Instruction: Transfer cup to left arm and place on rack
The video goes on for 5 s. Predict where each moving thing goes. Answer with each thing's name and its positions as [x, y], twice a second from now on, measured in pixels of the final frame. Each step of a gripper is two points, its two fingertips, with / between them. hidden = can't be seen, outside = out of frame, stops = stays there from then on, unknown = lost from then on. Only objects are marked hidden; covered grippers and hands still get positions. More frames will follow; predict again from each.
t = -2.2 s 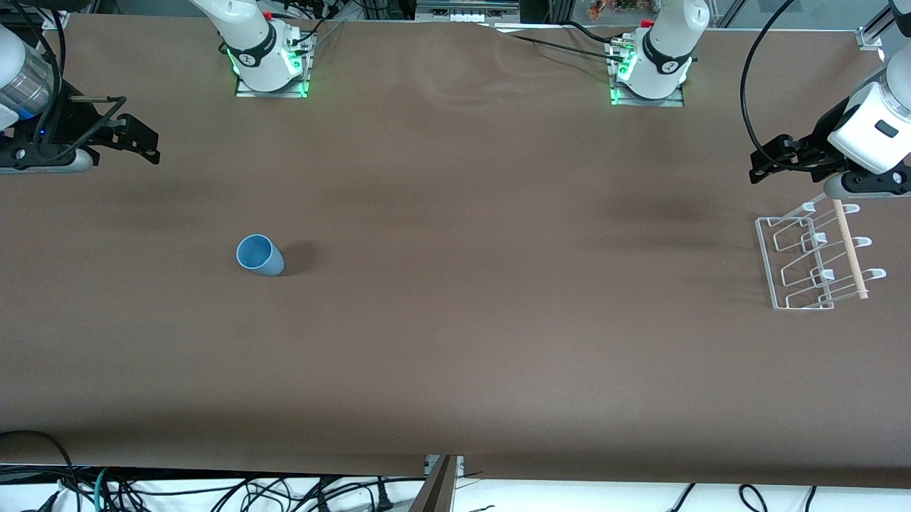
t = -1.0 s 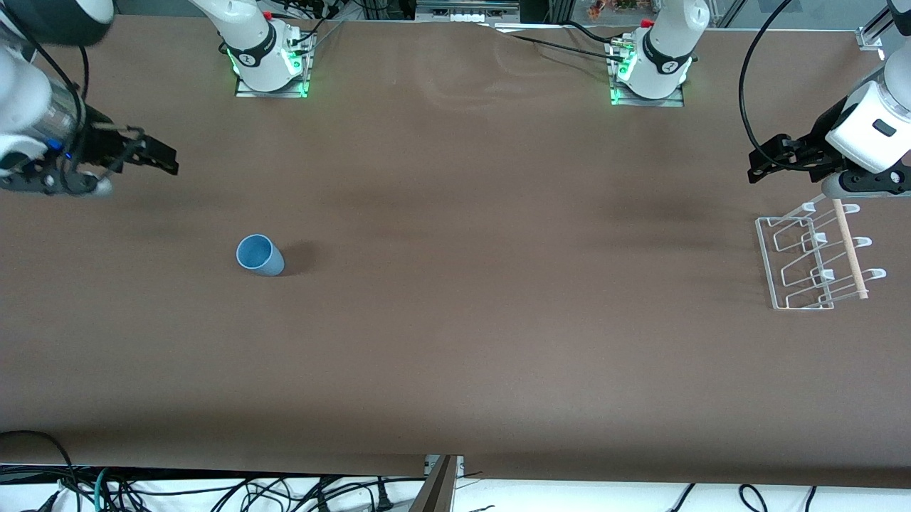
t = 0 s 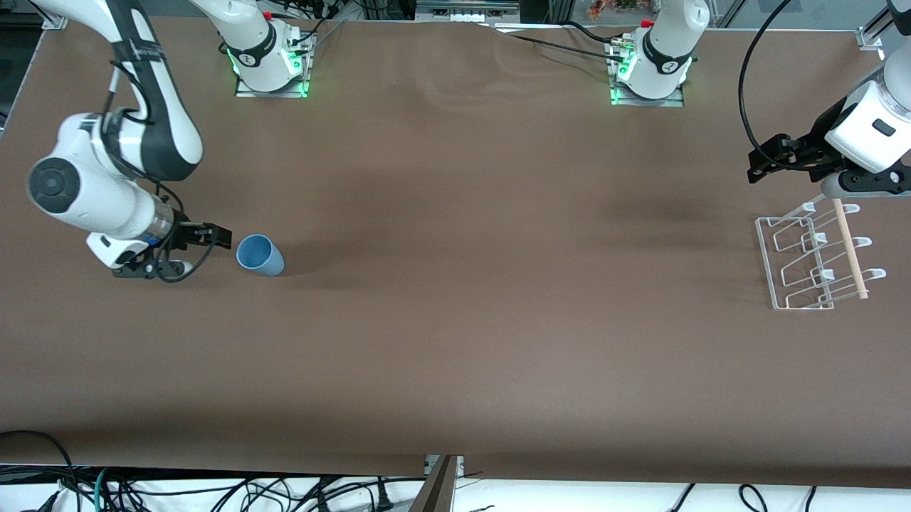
blue cup: [259, 255] [259, 255] [259, 255] [270, 252] [293, 236] [364, 217] [462, 174] [527, 155] [553, 152] [572, 152] [578, 152]
robot's left gripper: [751, 177]/[809, 176] [751, 177]/[808, 176] [751, 177]/[808, 176] [750, 177]/[807, 176] [748, 178]/[804, 177] [727, 183]/[781, 190] [667, 151]/[704, 190] [622, 128]/[637, 183] [599, 114]/[607, 173] [580, 124]/[588, 180] [579, 137]/[583, 180]
robot's right gripper: [185, 245]/[226, 244] [201, 249]/[240, 248] [222, 257]/[251, 256] [255, 255]/[257, 255] [280, 235]/[281, 235] [353, 211]/[354, 212] [456, 162]/[458, 163] [515, 146]/[517, 147] [560, 142]/[561, 143] [569, 143]/[571, 144] [571, 144]/[572, 145]

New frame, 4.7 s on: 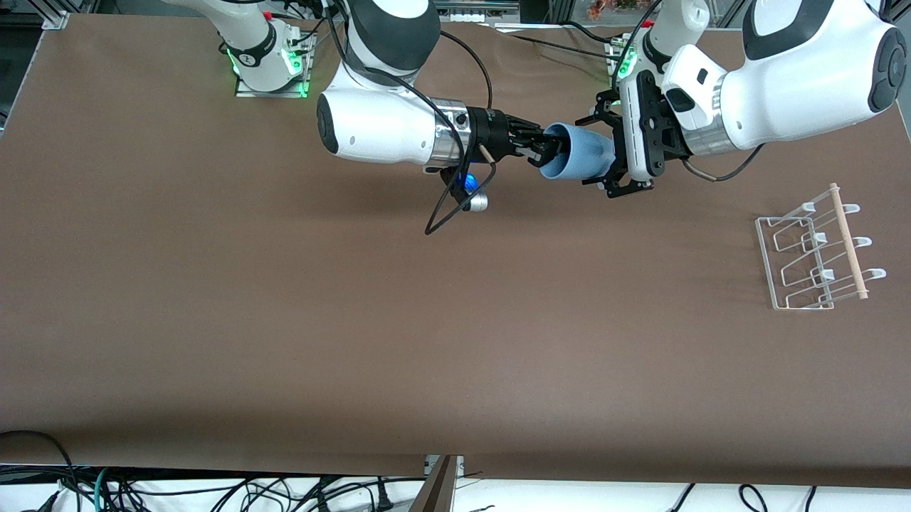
blue cup: [578, 152] [578, 152] [594, 150] [648, 162] hidden hidden hidden [850, 241] [851, 251] [853, 259] hidden
robot's left gripper: [579, 127]/[586, 181] [579, 137]/[582, 180] [595, 134]/[597, 177] [654, 143]/[659, 184] [747, 152]/[761, 188] [810, 166]/[836, 198] [832, 196]/[858, 226] [846, 228]/[869, 260] [848, 242]/[869, 273] [849, 247]/[869, 278] [844, 250]/[865, 287]
robot's right gripper: [570, 143]/[572, 145] [568, 142]/[576, 148] [537, 138]/[564, 163] [399, 176]/[424, 207] [296, 207]/[319, 241] [193, 185]/[211, 212] [148, 172]/[190, 191] [95, 174]/[150, 179] [101, 172]/[155, 177] stops

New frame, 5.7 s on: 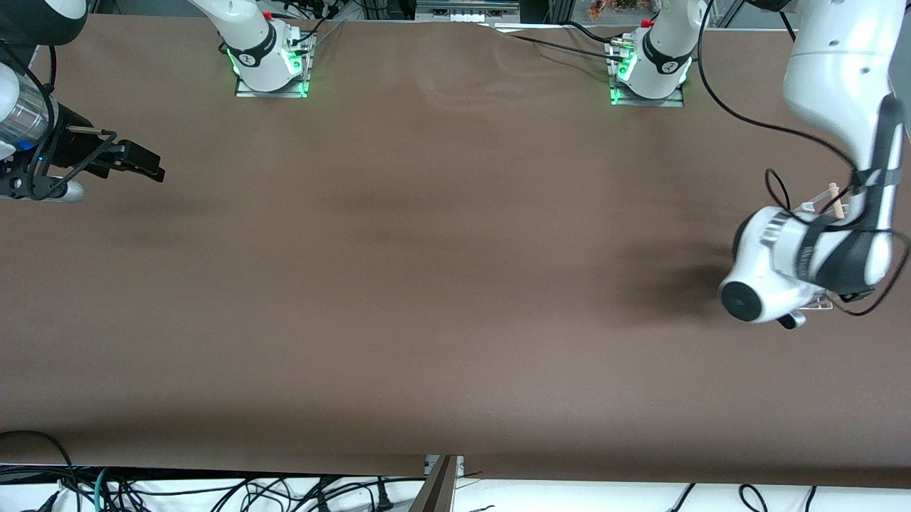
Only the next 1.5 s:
robot's left gripper: [829, 242]/[868, 275] [796, 229]/[851, 246] [781, 217]/[840, 229] [774, 197]/[831, 198]

